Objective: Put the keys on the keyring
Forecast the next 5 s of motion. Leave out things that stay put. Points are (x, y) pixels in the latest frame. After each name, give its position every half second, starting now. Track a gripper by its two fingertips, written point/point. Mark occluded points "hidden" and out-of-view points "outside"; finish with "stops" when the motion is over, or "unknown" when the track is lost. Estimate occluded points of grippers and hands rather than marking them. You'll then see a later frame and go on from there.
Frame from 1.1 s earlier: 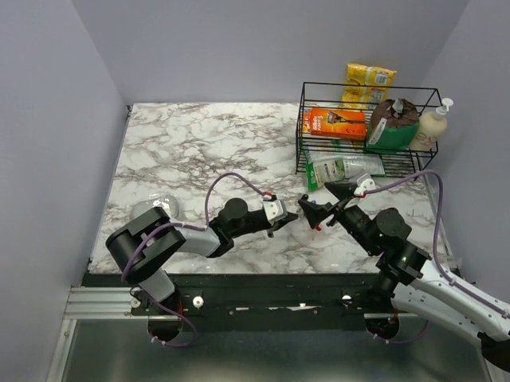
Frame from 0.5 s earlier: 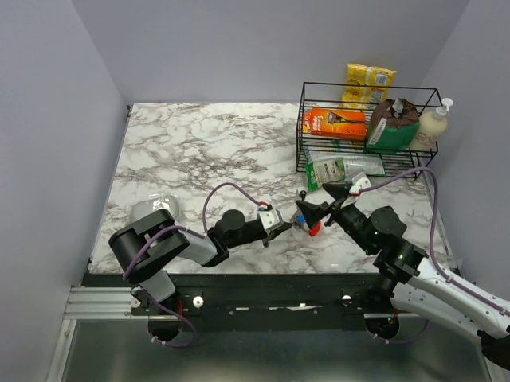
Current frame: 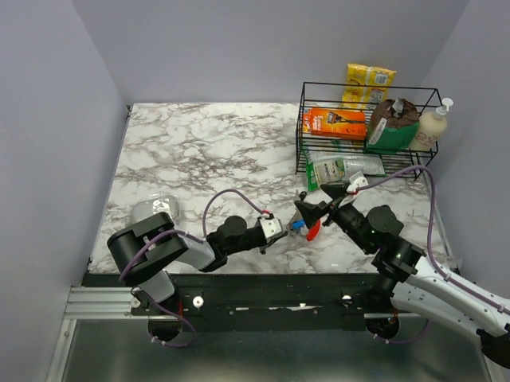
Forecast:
metal keyring holder with red handle: (303, 216) (300, 221) (297, 226) stops
key with blue tag: (296, 226) (292, 234) (290, 241) (288, 244) (287, 246) stops
robot's left gripper: (288, 233)/(288, 233) (282, 244)/(282, 244) (279, 248)/(279, 248) (274, 243)/(278, 255) (263, 215)/(280, 237) (252, 208)/(270, 218) (256, 222)/(272, 230) (257, 229)/(273, 236) (256, 230)/(272, 237) (255, 226)/(272, 234) (250, 219)/(268, 228)
robot's right gripper: (296, 200)/(320, 185) (294, 201)/(318, 186) (292, 204)/(315, 190) (289, 207)/(312, 194) (289, 212)/(312, 199) (286, 220)/(307, 211) (286, 241)/(296, 237) (287, 249)/(294, 246) (286, 248)/(287, 248) (284, 252)/(285, 252) (291, 222)/(295, 220)

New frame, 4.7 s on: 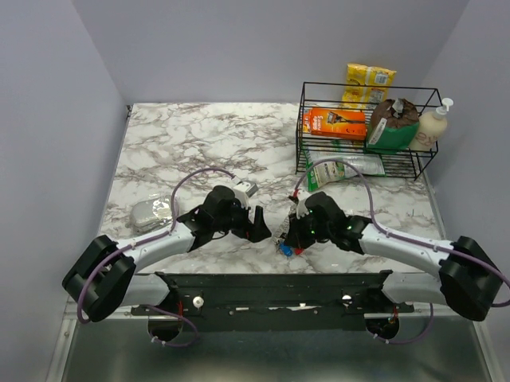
robot's left gripper: (255, 225)/(271, 233) (246, 214)/(265, 224) (230, 200)/(252, 208) (213, 191)/(238, 194) (206, 192)/(231, 192) (205, 191)/(231, 192) (206, 173)/(233, 177) (207, 173)/(234, 182) (203, 173)/(231, 183) (206, 175)/(233, 184) (217, 183)/(243, 191)
robot's right gripper: (284, 243)/(285, 242) (302, 216)/(309, 213) (314, 213)/(325, 210) (311, 213)/(335, 206) (312, 212)/(335, 205) (310, 210)/(333, 203) (308, 205)/(333, 197) (312, 196)/(338, 186) (316, 189)/(342, 179) (315, 189)/(341, 180) (315, 192)/(342, 186)

